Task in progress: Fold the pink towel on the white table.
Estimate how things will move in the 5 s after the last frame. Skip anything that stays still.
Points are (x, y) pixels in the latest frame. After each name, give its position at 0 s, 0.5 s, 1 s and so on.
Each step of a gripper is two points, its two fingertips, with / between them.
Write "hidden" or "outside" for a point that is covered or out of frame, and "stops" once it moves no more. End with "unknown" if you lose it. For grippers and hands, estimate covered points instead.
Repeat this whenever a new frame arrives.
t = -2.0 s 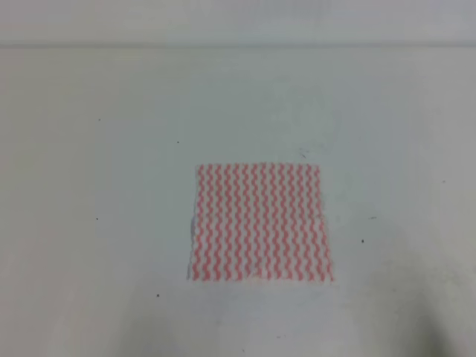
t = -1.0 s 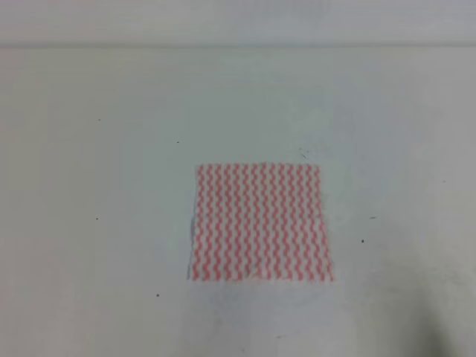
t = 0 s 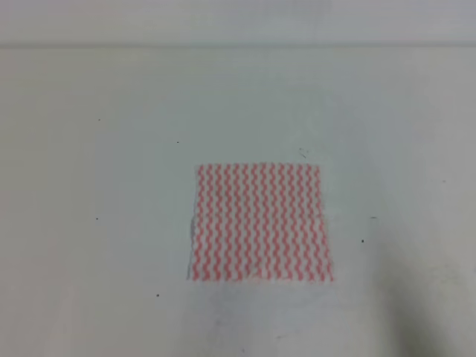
left gripper: outside outside outside (83, 222)/(94, 251) (109, 207)/(118, 248) (118, 216)/(125, 255) (89, 243)/(104, 275) (89, 247)/(105, 280) (90, 245)/(105, 278) (95, 239)/(108, 272) (105, 242)/(117, 276)
right gripper: outside outside outside outside (453, 260)/(449, 275) (396, 235)/(393, 251) (332, 260)/(332, 276) (334, 229)/(334, 245) (331, 230)/(331, 247) (318, 242)/(318, 259) (315, 254)/(314, 278)

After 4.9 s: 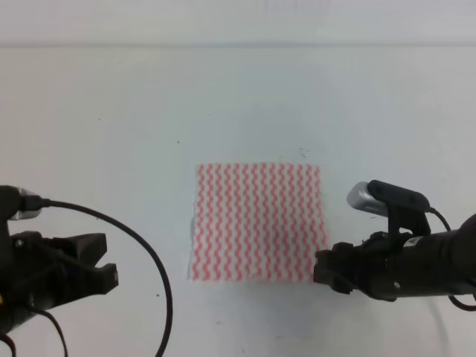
pink zigzag towel: (260, 222) (260, 222) (260, 222) (260, 222) (260, 222) (260, 223) (259, 222) (257, 219) (256, 215) stops
left gripper: (105, 242)/(117, 276) (105, 242)/(117, 276) (105, 242)/(117, 277) (105, 242)/(117, 277) (105, 242)/(117, 277) (105, 244)/(117, 289) (143, 256)/(149, 313) (175, 258)/(175, 320) (191, 257)/(182, 316) (199, 259)/(220, 296) (201, 270)/(225, 304)
right gripper: (316, 254)/(315, 278) (312, 254)/(313, 279) (308, 252)/(310, 278) (300, 245)/(306, 272) (300, 251)/(312, 277) (302, 250)/(314, 274) (299, 238)/(310, 259) (298, 221)/(304, 237) (297, 207)/(298, 218) (292, 199)/(292, 210) (292, 199)/(292, 209)

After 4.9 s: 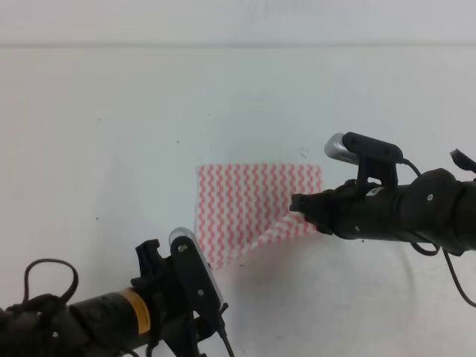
pink zigzag towel: (255, 213) (255, 213) (255, 213) (255, 213) (255, 212) (256, 211) (256, 209) (257, 207) (258, 204) (259, 200) (260, 196)
left gripper: (202, 271)/(225, 306) (200, 267)/(222, 298) (199, 266)/(219, 295) (198, 269)/(214, 291) (198, 266)/(206, 276) (200, 258)/(207, 267) (202, 251)/(208, 258) (204, 241)/(209, 247) (206, 229)/(211, 235) (208, 216)/(213, 221) (206, 198)/(211, 203)
right gripper: (292, 199)/(292, 209) (292, 199)/(292, 209) (292, 199)/(292, 209) (292, 199)/(292, 209) (292, 199)/(292, 210) (292, 199)/(292, 210) (292, 199)/(292, 210) (293, 197)/(292, 207) (295, 190)/(294, 200) (296, 183)/(294, 193) (295, 173)/(293, 184)

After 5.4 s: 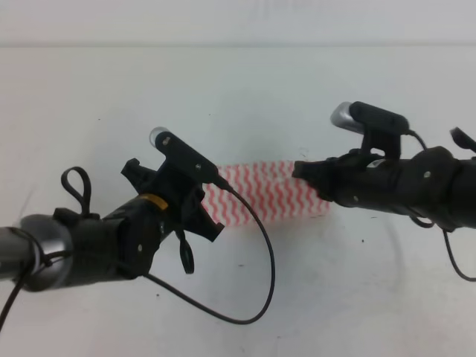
right gripper: (295, 164)/(293, 176) (291, 169)/(290, 180) (291, 165)/(290, 175) (290, 161)/(289, 171) (291, 160)/(290, 170) (291, 165)/(290, 175) (289, 163)/(288, 174) (287, 159)/(285, 170) stops

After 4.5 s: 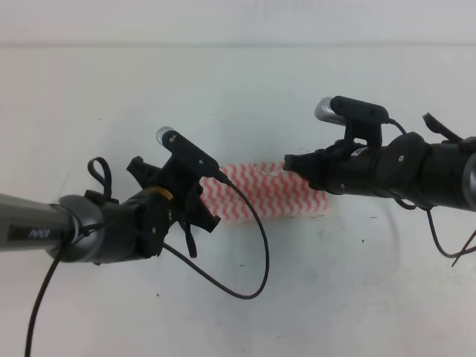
left gripper: (200, 178)/(205, 183) (202, 174)/(206, 179) (203, 170)/(207, 175) (204, 171)/(208, 176) (205, 169)/(210, 174) (208, 167)/(213, 173) (208, 169)/(213, 177) (204, 158)/(214, 174) (200, 141)/(222, 173) (207, 153)/(230, 186) (214, 166)/(237, 199)

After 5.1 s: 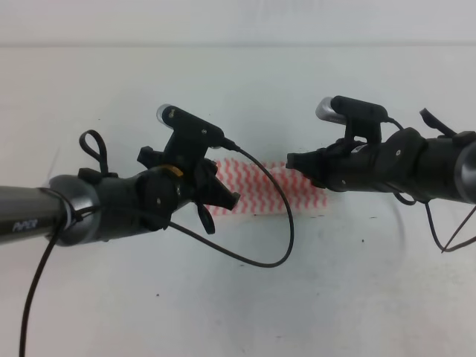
left gripper: (214, 166)/(237, 199) (202, 165)/(225, 196) (191, 165)/(214, 193) (188, 159)/(211, 184) (193, 156)/(216, 181) (203, 147)/(227, 170) (214, 142)/(238, 164) (220, 155)/(244, 176) (221, 161)/(244, 182) (218, 162)/(240, 184) (216, 163)/(237, 185)

